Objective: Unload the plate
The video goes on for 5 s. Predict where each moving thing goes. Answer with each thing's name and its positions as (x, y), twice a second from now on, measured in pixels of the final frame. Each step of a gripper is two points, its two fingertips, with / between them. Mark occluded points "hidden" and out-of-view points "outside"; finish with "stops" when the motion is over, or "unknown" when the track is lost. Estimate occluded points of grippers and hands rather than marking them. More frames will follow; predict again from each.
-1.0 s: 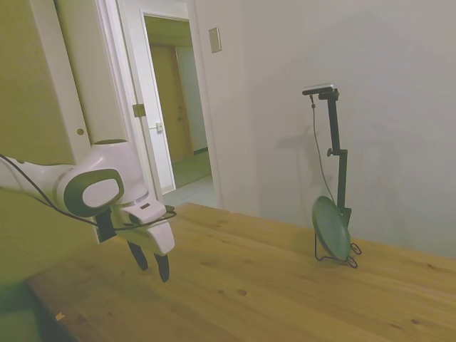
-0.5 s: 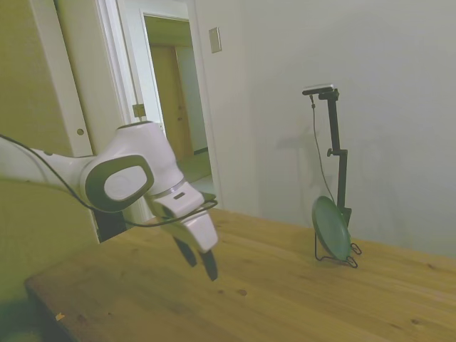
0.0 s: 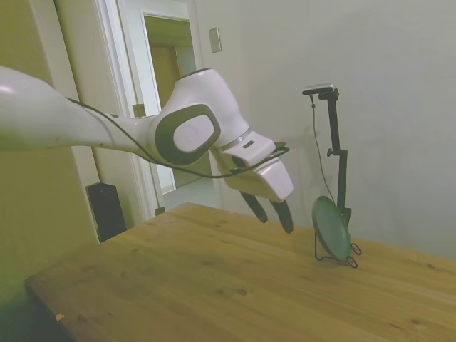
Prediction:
green plate: (331, 229) (331, 229) (331, 229) (331, 229) (331, 229) (331, 229) (331, 229) (332, 229) (331, 229) (309, 210) (287, 191)
gripper: (290, 230)/(267, 221) (320, 218)/(295, 209) (345, 199)/(319, 186) (342, 205)/(316, 189) (331, 209)/(307, 193) (329, 215)/(306, 199) (324, 214)/(305, 200) (321, 212)/(310, 204) (317, 207)/(317, 207) (313, 176)/(313, 176) (272, 143)/(272, 143)

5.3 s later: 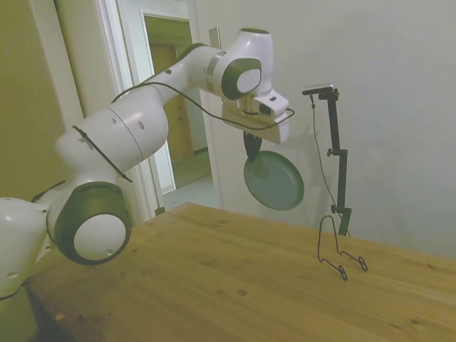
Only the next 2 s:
green plate: (274, 180) (267, 214) (256, 209) (252, 223) (247, 238)
gripper: (254, 158)/(254, 158) (249, 192)/(249, 192) (240, 188)/(240, 188) (226, 214)/(226, 214) (216, 230)/(216, 230)

